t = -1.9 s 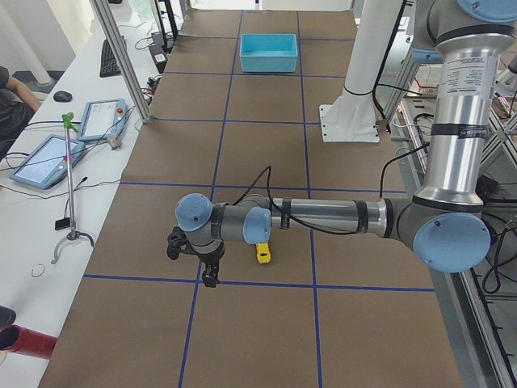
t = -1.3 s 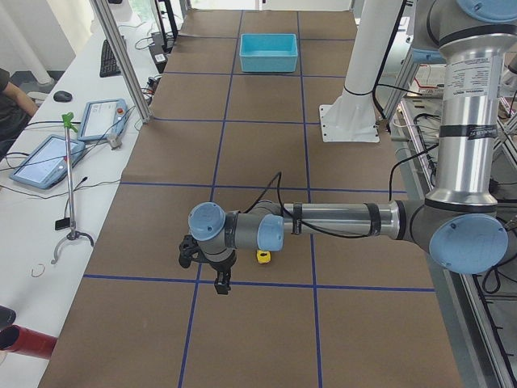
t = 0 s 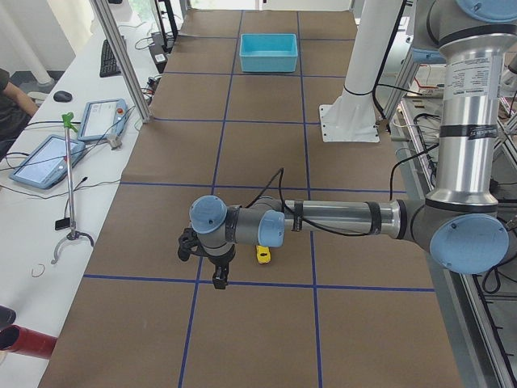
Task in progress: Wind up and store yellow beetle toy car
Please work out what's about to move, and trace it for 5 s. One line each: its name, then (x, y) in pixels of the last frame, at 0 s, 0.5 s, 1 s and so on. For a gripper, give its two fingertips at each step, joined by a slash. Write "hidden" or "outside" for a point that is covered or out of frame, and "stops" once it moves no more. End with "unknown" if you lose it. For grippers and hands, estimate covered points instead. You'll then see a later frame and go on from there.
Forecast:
robot's left gripper: (225, 284)/(230, 256) (215, 279)/(225, 252) (216, 273)/(228, 247) (229, 246)/(243, 225) (241, 236)/(258, 217) (244, 235)/(265, 221) (247, 244)/(271, 235) (248, 256)/(273, 249) (240, 252)/(265, 248) (242, 252)/(267, 248) (250, 246)/(274, 243)

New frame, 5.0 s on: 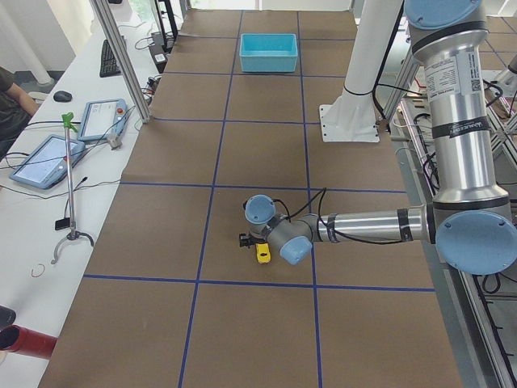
yellow beetle toy car: (263, 248) (263, 248) (263, 248) (263, 248) (263, 248) (263, 248) (263, 247) (263, 245) (259, 232) (255, 218) (253, 211)
robot's left gripper: (249, 247)/(273, 243) (250, 248)/(273, 246) (250, 247)/(273, 245) (252, 245)/(275, 244) (251, 245)/(273, 243) (252, 244)/(273, 242) (254, 243)/(272, 242) (257, 239)/(270, 239) (255, 220)/(267, 220) (250, 203)/(262, 204) (249, 203)/(261, 204)

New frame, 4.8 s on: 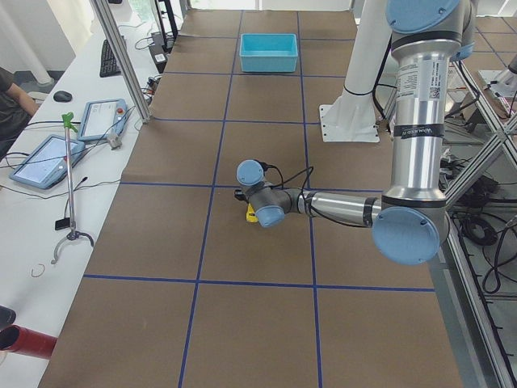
yellow beetle toy car: (253, 209) (254, 213) (256, 217) (258, 221) (260, 225) (262, 229) (264, 233) (265, 237) (266, 240) (265, 241) (266, 234)
robot's left gripper: (249, 202)/(261, 203) (252, 206)/(263, 206) (254, 210)/(266, 211) (257, 215)/(269, 215) (258, 219)/(270, 219) (260, 222)/(272, 223) (262, 226)/(274, 227) (263, 230)/(276, 231) (264, 233)/(276, 234) stops

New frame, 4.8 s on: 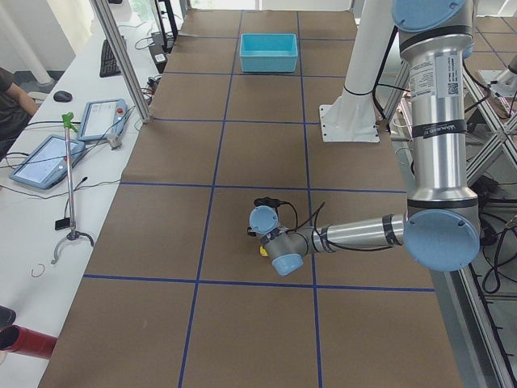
yellow beetle toy car: (265, 242) (268, 218) (272, 194) (275, 166) (279, 136) (279, 127) stops
robot's left gripper: (262, 236)/(275, 236) (260, 234)/(275, 235) (254, 233)/(277, 235) (252, 233)/(275, 234) (252, 234)/(275, 234) (252, 234)/(275, 234) (244, 247)/(268, 242) (245, 299)/(263, 277) (253, 327)/(261, 295) (231, 308)/(238, 276) (221, 286)/(228, 255)
robot's right gripper: (267, 2)/outside (267, 2)/outside (267, 2)/outside (267, 2)/outside (267, 2)/outside (267, 2)/outside (267, 2)/outside (265, 1)/outside (262, 1)/outside (251, 19)/(244, 13) (242, 28)/(232, 22)

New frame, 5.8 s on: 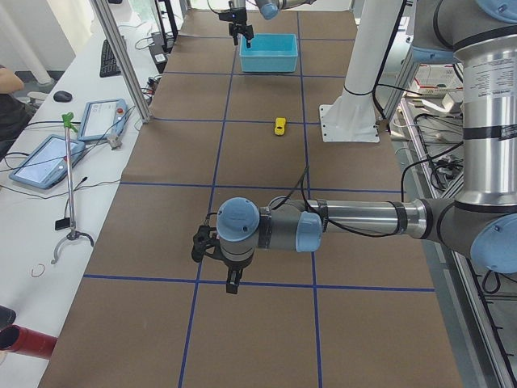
yellow beetle toy car: (279, 126) (279, 126) (279, 126) (279, 126) (279, 126) (279, 126) (279, 126) (278, 125) (273, 121) (268, 117) (261, 99)
robot's left gripper: (235, 285)/(241, 255) (244, 277)/(248, 246) (242, 277)/(246, 246) (242, 280)/(247, 250) (242, 280)/(247, 250) (243, 281)/(248, 251) stops
robot's right gripper: (248, 53)/(236, 51) (248, 74)/(233, 72) (257, 100)/(242, 96) (269, 109)/(254, 108) (273, 112)/(257, 111) (278, 113)/(261, 113) (289, 121)/(272, 121) (289, 124)/(274, 124) (288, 127)/(275, 126) (280, 124)/(271, 123) (255, 99)/(246, 98)

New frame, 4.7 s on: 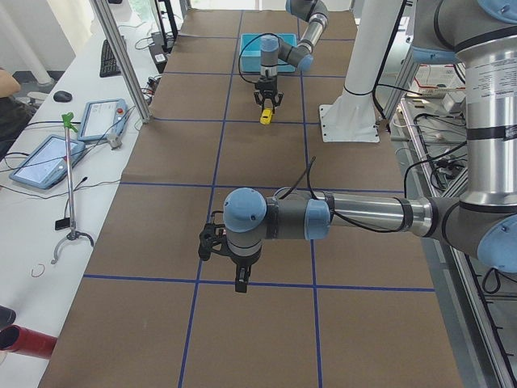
yellow beetle toy car: (267, 116) (258, 89) (249, 62) (241, 36) (249, 36) (252, 40) (253, 46) (254, 53) stops
robot's right gripper: (272, 117)/(262, 116) (247, 85)/(238, 83) (239, 53)/(232, 51) (248, 42)/(241, 40) (257, 41)/(251, 39) (258, 41)/(252, 40) (262, 41)/(251, 37) (256, 32)/(247, 29) (246, 14)/(242, 9) (242, 11)/(246, 6) (244, 12)/(250, 6)

